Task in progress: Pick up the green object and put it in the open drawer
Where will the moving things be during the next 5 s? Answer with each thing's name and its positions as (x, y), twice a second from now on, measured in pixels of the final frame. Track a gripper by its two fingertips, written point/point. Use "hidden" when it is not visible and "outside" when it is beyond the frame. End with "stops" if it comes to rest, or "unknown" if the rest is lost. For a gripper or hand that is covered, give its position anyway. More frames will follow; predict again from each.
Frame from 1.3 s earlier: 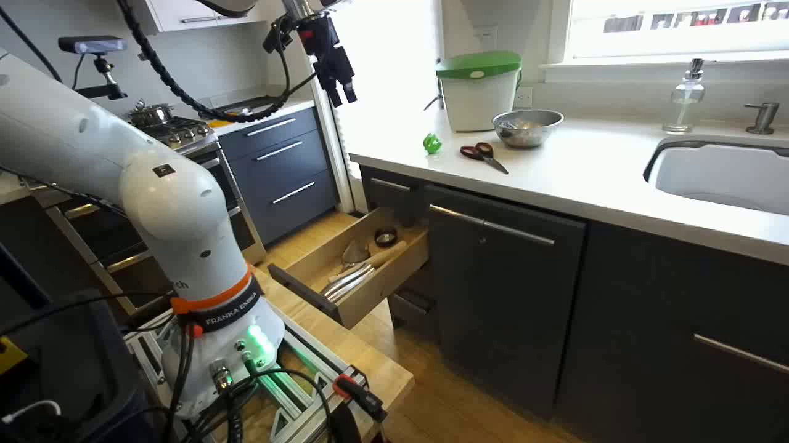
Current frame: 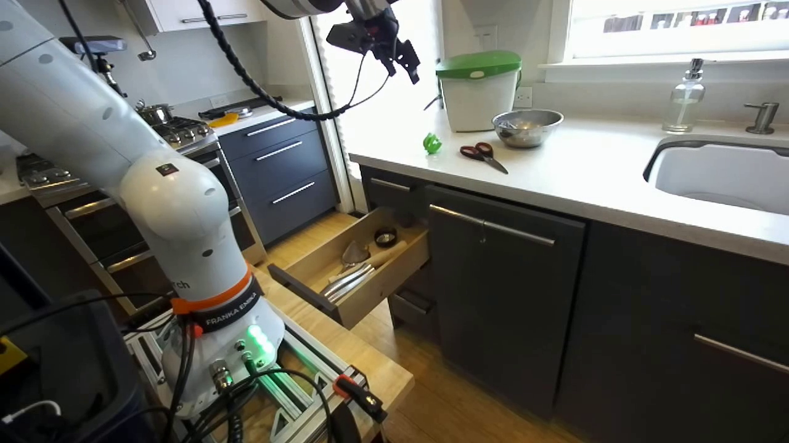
small green toy: (432, 144) (432, 144) (432, 144) (432, 144) (432, 144) (432, 144) (394, 138) (380, 153) (370, 173) (368, 194) (376, 218)
gripper: (417, 83)/(395, 76) (430, 109)/(409, 95) (431, 115)/(410, 101) (440, 134)/(422, 126) (435, 137)/(423, 135) (435, 138)/(429, 138) (400, 134)/(393, 132) (362, 144)/(356, 139) (349, 168)/(345, 162) (372, 197)/(370, 190) (378, 221)/(377, 213)

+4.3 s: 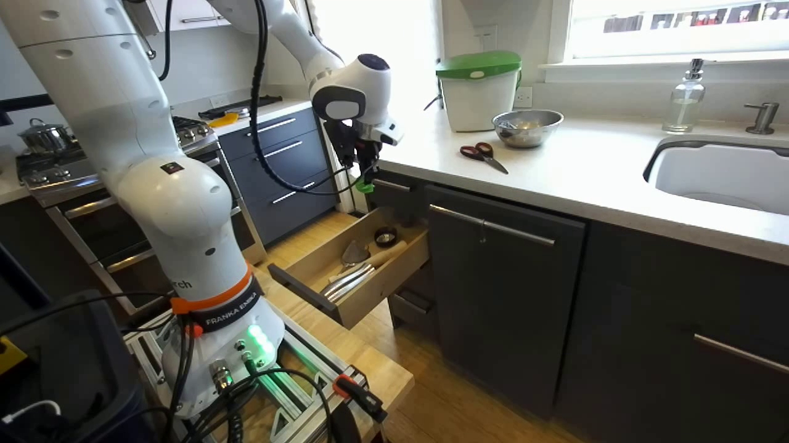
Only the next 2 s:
small green toy: (365, 183) (373, 207) (380, 231) (380, 245) (376, 250)
gripper: (367, 183)/(364, 177) (374, 212)/(372, 205) (381, 226)/(381, 219) (383, 219)/(381, 200) (359, 163)/(346, 142)

